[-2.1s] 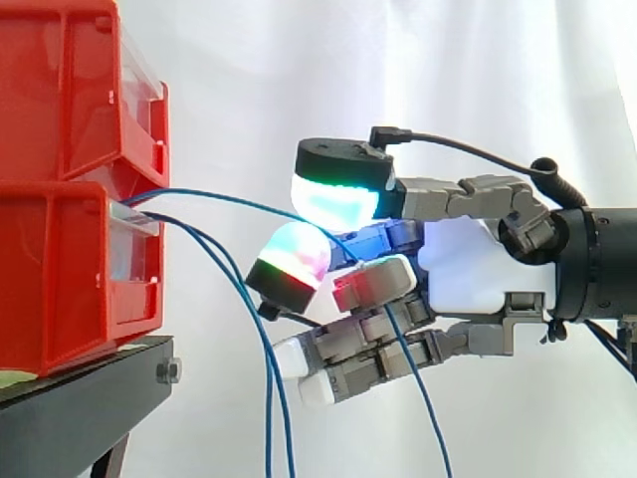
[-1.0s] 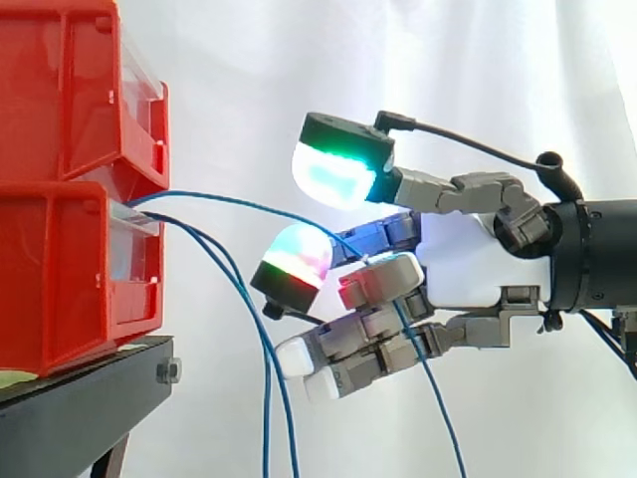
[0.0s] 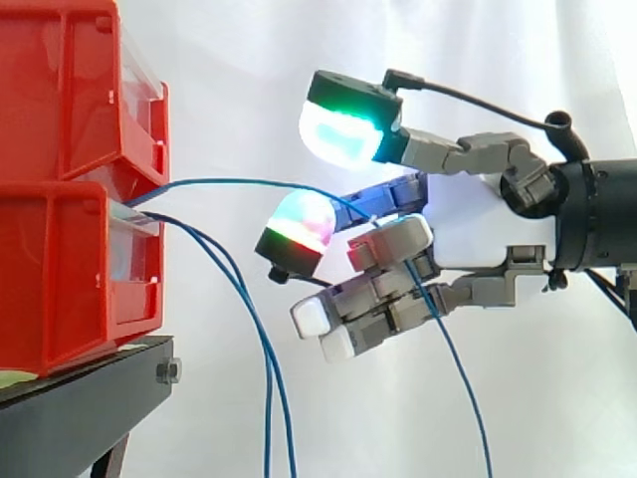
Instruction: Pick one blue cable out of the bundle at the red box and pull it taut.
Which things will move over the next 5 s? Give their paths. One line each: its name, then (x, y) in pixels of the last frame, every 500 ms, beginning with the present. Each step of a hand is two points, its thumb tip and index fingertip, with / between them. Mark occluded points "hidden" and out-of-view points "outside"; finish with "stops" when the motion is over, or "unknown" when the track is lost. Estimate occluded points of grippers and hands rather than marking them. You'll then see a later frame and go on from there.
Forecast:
blue cable: (369, 218) (388, 220) (398, 214) (398, 213) (384, 195) (391, 185) (398, 184) (389, 186) (380, 188) (374, 186) (381, 200)
five-fingered robot hand: (322, 145)/(312, 203) (331, 185)/(317, 210) (323, 159)/(310, 204) (323, 165)/(311, 202) (322, 148)/(314, 189) (323, 140)/(313, 177) (318, 123)/(308, 175) (317, 129)/(300, 177) (317, 134)/(293, 179) (321, 134)/(298, 175) (318, 150)/(303, 191)

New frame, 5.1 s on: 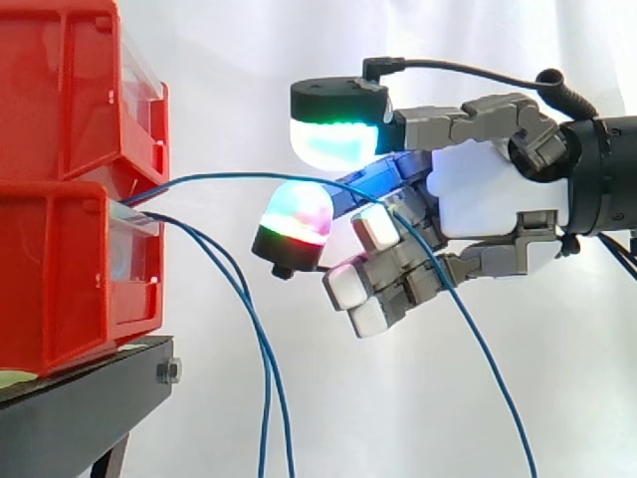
blue cable: (383, 204) (387, 186) (390, 175) (392, 166) (393, 167) (383, 195) (365, 262) (371, 292) (385, 278) (390, 278) (394, 280)
five-fingered robot hand: (317, 154)/(304, 195) (326, 148)/(309, 175) (331, 138)/(321, 166) (335, 128)/(334, 161) (338, 130)/(336, 160) (354, 173)/(342, 192) (394, 278)/(369, 280) (419, 324)/(397, 329) (418, 286)/(400, 308) (412, 274)/(400, 302) (407, 269)/(397, 296)

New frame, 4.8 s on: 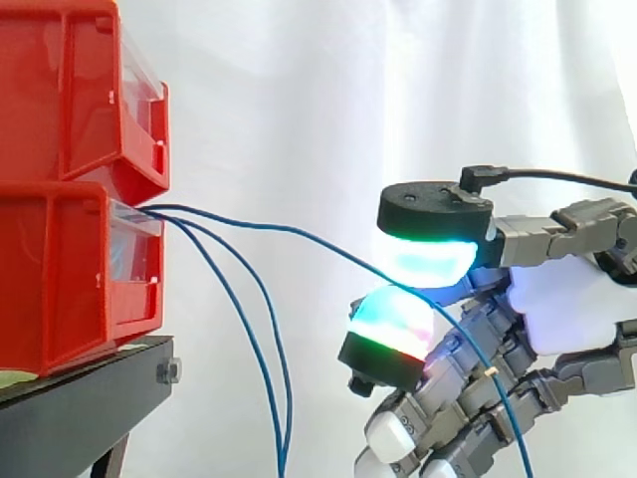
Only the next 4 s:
five-fingered robot hand: (406, 270)/(398, 300) (408, 268)/(395, 290) (406, 265)/(395, 288) (403, 262)/(392, 283) stops

